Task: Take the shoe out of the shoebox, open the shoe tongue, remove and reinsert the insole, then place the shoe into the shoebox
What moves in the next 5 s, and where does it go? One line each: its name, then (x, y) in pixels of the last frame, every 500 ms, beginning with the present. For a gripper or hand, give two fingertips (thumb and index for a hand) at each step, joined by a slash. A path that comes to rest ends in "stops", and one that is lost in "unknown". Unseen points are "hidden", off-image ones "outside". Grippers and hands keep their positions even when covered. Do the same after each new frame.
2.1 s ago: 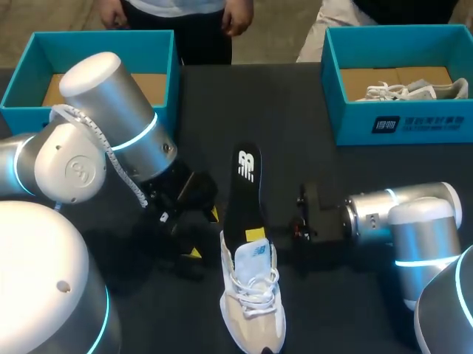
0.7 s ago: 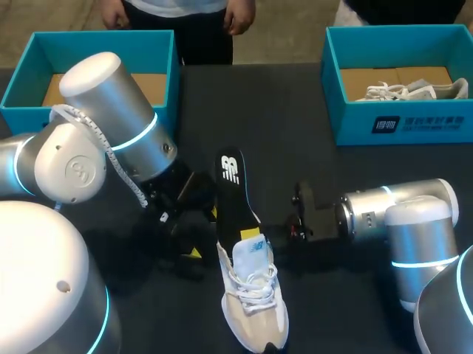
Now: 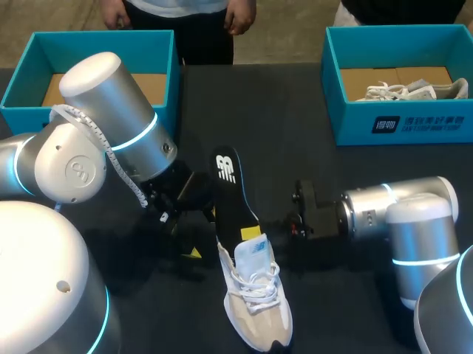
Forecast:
black insole with white logo: (238, 223) (239, 223) (239, 223) (239, 222) (239, 222) (239, 222) (241, 230) (243, 237) stops
hand on the left: (129, 24)/(120, 31) (129, 24)/(120, 31) (129, 24)/(120, 31) (129, 24)/(120, 31) (129, 24)/(120, 31) (130, 24)/(121, 31) (130, 24)/(122, 31) (131, 24)/(122, 31) (130, 21)/(121, 28) (126, 5)/(118, 12) outside
hand on the right: (226, 27)/(231, 34) (226, 27)/(231, 34) (226, 27)/(231, 34) (226, 27)/(231, 34) (226, 27)/(231, 34) (227, 27)/(232, 34) (228, 28)/(233, 34) (229, 28)/(234, 35) (231, 23)/(236, 30) (239, 1)/(243, 4) outside
robot's right gripper: (241, 235)/(241, 232) (243, 236)/(243, 232) (245, 236)/(244, 232) (240, 231)/(239, 227) (238, 224)/(237, 221) (237, 220)/(236, 219) (241, 227)/(240, 226) (242, 236)/(242, 236) (242, 241)/(242, 241) (240, 238)/(239, 235) (237, 234)/(236, 231)

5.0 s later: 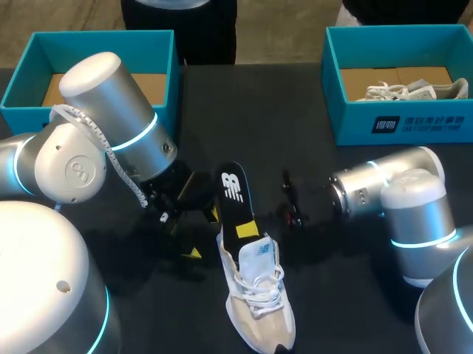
black insole with white logo: (243, 238) (243, 238) (246, 250) (248, 255) (250, 255) (250, 256) (250, 258) (250, 263) (251, 267) (252, 273) (253, 276)
robot's right gripper: (237, 234)/(236, 231) (236, 225)/(236, 224) (239, 236)/(239, 236) (240, 246)/(240, 245) (237, 236)/(236, 233) (240, 227)/(240, 225) (241, 229)/(241, 229) (241, 240)/(242, 240) (239, 230)/(240, 228) (242, 231)/(242, 231) (242, 239)/(242, 238)

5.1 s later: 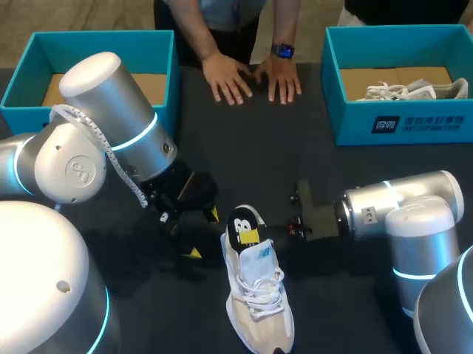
hand on the left: (251, 74)/(251, 96) (246, 74)/(249, 95) (244, 74)/(247, 94) (243, 74)/(247, 94) (243, 74)/(247, 94) (243, 74)/(247, 94) (238, 51)/(237, 63) (219, 40)/(216, 51) (197, 33)/(192, 45) (178, 28)/(169, 36) (169, 21)/(158, 30)
hand on the right: (258, 82)/(271, 101) (258, 82)/(271, 101) (258, 82)/(271, 101) (258, 82)/(271, 101) (258, 83)/(271, 101) (258, 83)/(271, 101) (258, 81)/(271, 102) (253, 65)/(264, 89) (246, 45)/(255, 73) (246, 41)/(254, 68) (248, 42)/(255, 68)
robot's right gripper: (241, 239)/(241, 238) (236, 228)/(236, 228) (239, 236)/(239, 236) (236, 236)/(239, 233) (234, 231)/(242, 223) (238, 231)/(245, 225) (242, 228)/(242, 228) (239, 232)/(241, 230) (237, 226)/(246, 220) (244, 221)/(258, 213) (251, 217)/(273, 205)

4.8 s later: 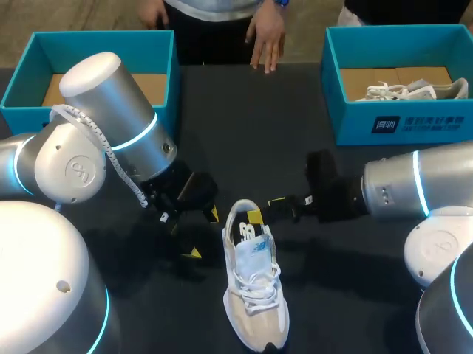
hand on the left: (166, 24)/(155, 31) (168, 23)/(158, 31) (174, 27)/(163, 34) (176, 29)/(164, 35) (171, 28)/(160, 35) (169, 27)/(157, 34) stops
hand on the right: (247, 42)/(254, 68) (244, 43)/(255, 68) (241, 43)/(255, 69) (240, 42)/(254, 70) (239, 40)/(253, 69) (238, 40)/(253, 70) (236, 42)/(253, 71) stops
robot's left gripper: (213, 223)/(198, 256) (213, 223)/(198, 256) (194, 213)/(173, 245) (164, 189)/(139, 219) (151, 170)/(120, 199) (148, 169)/(118, 198) (143, 161)/(117, 190) (137, 157)/(114, 185) stops
robot's right gripper: (249, 218)/(268, 208) (253, 215)/(278, 203) (247, 214)/(274, 203) (238, 212)/(251, 208) (232, 215)/(232, 215) (230, 218)/(230, 218) (238, 220)/(238, 220) (245, 215)/(245, 215) (245, 220)/(245, 220) (245, 231)/(245, 231) (251, 225)/(251, 225)

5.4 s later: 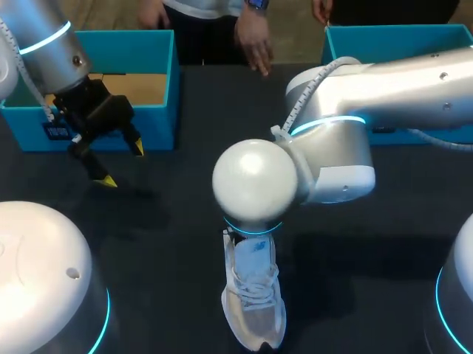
hand on the left: (168, 26)/(156, 33) (167, 26)/(156, 33) (167, 26)/(156, 33) (167, 26)/(155, 33) (165, 27)/(154, 34) (159, 27)/(148, 34) (148, 27)/(137, 33) (138, 27)/(127, 33) outside outside outside
hand on the right: (236, 42)/(254, 70) (237, 43)/(255, 70) (238, 43)/(255, 70) (236, 43)/(254, 70) (235, 42)/(254, 70) (233, 44)/(255, 70) (230, 46)/(257, 71) (227, 49)/(259, 72) (176, 26)/(183, 35) (137, 24)/(144, 29) (123, 19)/(135, 29)
robot's right gripper: (253, 224)/(253, 224) (253, 232)/(253, 232) (249, 237)/(249, 237) (256, 238)/(256, 238) (251, 242)/(251, 242) (247, 235)/(247, 235) (253, 248)/(253, 248) (250, 244)/(250, 244) (246, 244)/(256, 241) (246, 252)/(263, 249) (234, 258)/(270, 252)

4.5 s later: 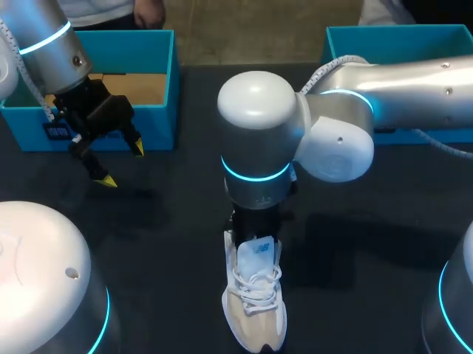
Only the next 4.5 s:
hand on the left: outside outside outside (81, 26)/(74, 32) (152, 26)/(142, 34) (159, 27)/(148, 34) (157, 28)/(147, 34) (139, 26)/(129, 33) (135, 28)/(125, 34) (150, 28)/(139, 34)
hand on the right: (137, 24)/(144, 29) (123, 19)/(135, 29) (131, 18)/(139, 30) (190, 23)/(199, 35) (250, 37)/(257, 49) (247, 37)/(252, 48) (246, 40)/(251, 51) (224, 46)/(231, 57) (231, 47)/(238, 57) (246, 40)/(251, 48)
robot's right gripper: (246, 252)/(263, 249) (234, 258)/(270, 252) (229, 260)/(271, 253) (230, 250)/(271, 241) (230, 260)/(273, 253) (231, 264)/(276, 258) (230, 277)/(273, 271) (251, 269)/(264, 267) (250, 267)/(262, 266) (248, 257)/(257, 256)

